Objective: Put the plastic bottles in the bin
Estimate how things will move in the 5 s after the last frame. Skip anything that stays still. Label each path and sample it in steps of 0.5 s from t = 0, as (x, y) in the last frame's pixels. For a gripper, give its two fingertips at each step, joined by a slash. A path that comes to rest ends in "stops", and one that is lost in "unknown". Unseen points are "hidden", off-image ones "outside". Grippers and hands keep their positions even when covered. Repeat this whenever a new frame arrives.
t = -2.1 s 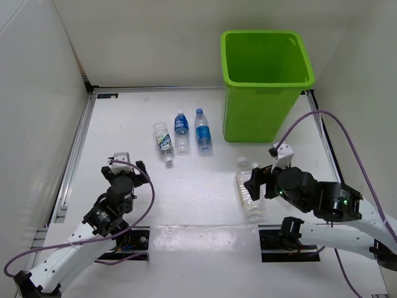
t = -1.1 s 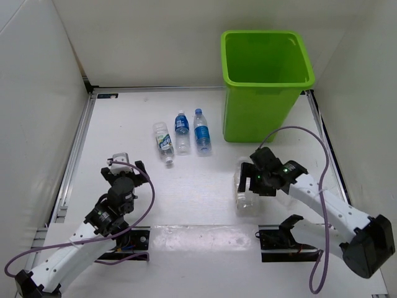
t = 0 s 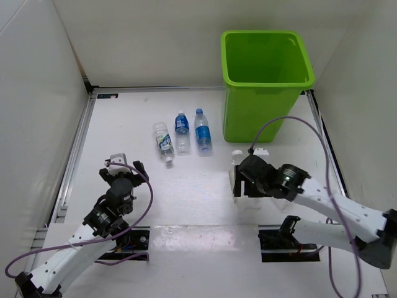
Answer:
large clear bottle with pale label: (242, 179) (269, 110) (299, 40) (269, 52) (254, 93) (252, 99) stops
clear unlabelled bottle: (272, 185) (272, 185) (272, 185) (272, 185) (272, 185) (272, 185) (272, 185) (265, 187) (258, 189) (255, 189) (249, 187)
robot's right gripper: (235, 191)/(255, 191) (253, 134)/(275, 132) (294, 28)/(316, 40) (261, 44)/(280, 52) (289, 53)/(315, 63) (267, 138)/(292, 142) (263, 168)/(284, 174) (256, 178)/(276, 182) (253, 180)/(273, 184) (245, 187)/(265, 191) (242, 191)/(259, 196)

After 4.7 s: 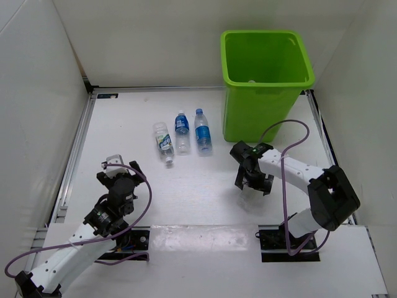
clear unlabelled bottle: (253, 188) (247, 186) (242, 186) (218, 186) (233, 131) (270, 59) (262, 52) (243, 78) (247, 76) stops
robot's left gripper: (115, 171)/(136, 164) (115, 171)/(136, 164) (115, 171)/(136, 164) (115, 172)/(136, 164) (115, 172)/(136, 165) (118, 171)/(139, 166) (118, 171)/(139, 165) (113, 174)/(133, 165) (114, 175)/(134, 166) (126, 158)/(147, 150) (150, 139)/(170, 135)
robot's right gripper: (244, 189)/(264, 194) (240, 196)/(255, 199) (236, 199)/(249, 202) (222, 206)/(235, 205) (202, 173)/(217, 168) (264, 35)/(279, 38) (246, 52)/(264, 61) (261, 53)/(284, 62) (274, 120)/(296, 126) (279, 164)/(302, 167) (279, 169)/(303, 171)

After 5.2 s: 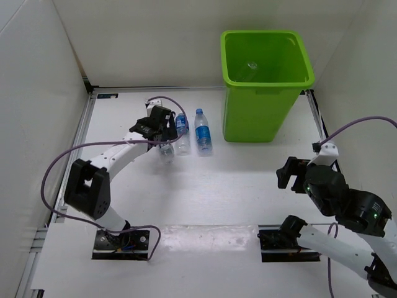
bottle with green, white and blue label: (164, 143) (164, 143) (163, 143) (160, 123) (182, 48) (234, 30) (246, 66) (247, 81) stops
robot's left gripper: (151, 138)/(171, 134) (155, 146)/(174, 144) (157, 149)/(169, 146) (151, 142)/(164, 138) (175, 64)/(189, 65) (224, 28)/(240, 34) (244, 36)/(267, 45) (226, 44)/(249, 52) (162, 80)/(183, 78) (171, 126)/(188, 120) (177, 136)/(193, 130)
robot's right gripper: (278, 170)/(302, 172) (274, 172)/(292, 173) (270, 169)/(290, 172) (274, 169)/(292, 172) (273, 169)/(292, 172) (273, 169)/(291, 172) (272, 169)/(291, 172) (272, 169)/(291, 172) (271, 170)/(290, 173) stops

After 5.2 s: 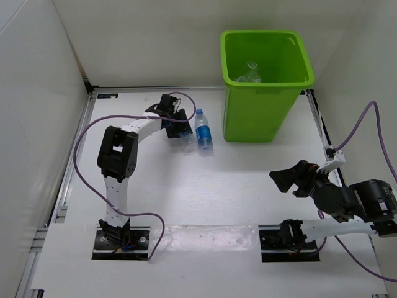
blue-label bottle with white cap: (183, 132) (187, 96) (193, 31) (238, 37) (246, 74) stops
blue-label bottle with blue cap: (203, 132) (203, 132) (202, 132) (202, 132) (203, 132) (203, 132) (202, 132) (201, 132) (197, 133) (187, 104) (220, 32)
robot's left gripper: (181, 137)/(192, 132) (171, 111)/(185, 108) (181, 37)/(198, 39) (235, 31)/(254, 40) (224, 42)/(247, 52) (164, 66)/(185, 64) (180, 125)/(197, 121) (186, 127)/(203, 123) (194, 138)/(205, 136) (181, 106)/(192, 105) (209, 13)/(228, 17)

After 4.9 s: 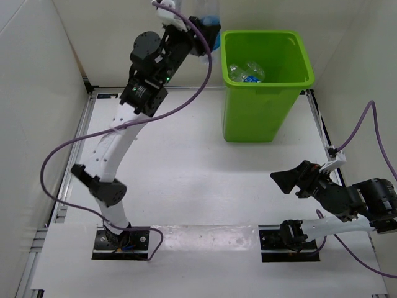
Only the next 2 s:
blue-label bottle with blue cap: (210, 26) (252, 52) (285, 75) (273, 79) (271, 86)
robot's left gripper: (200, 20)/(218, 24) (242, 39)/(264, 47) (217, 60)/(240, 70) (126, 141)/(151, 141) (113, 165)/(136, 160)
robot's right gripper: (272, 173)/(288, 174) (274, 173)/(289, 174) (276, 172)/(290, 174) (278, 170)/(292, 173) (280, 169)/(295, 173)

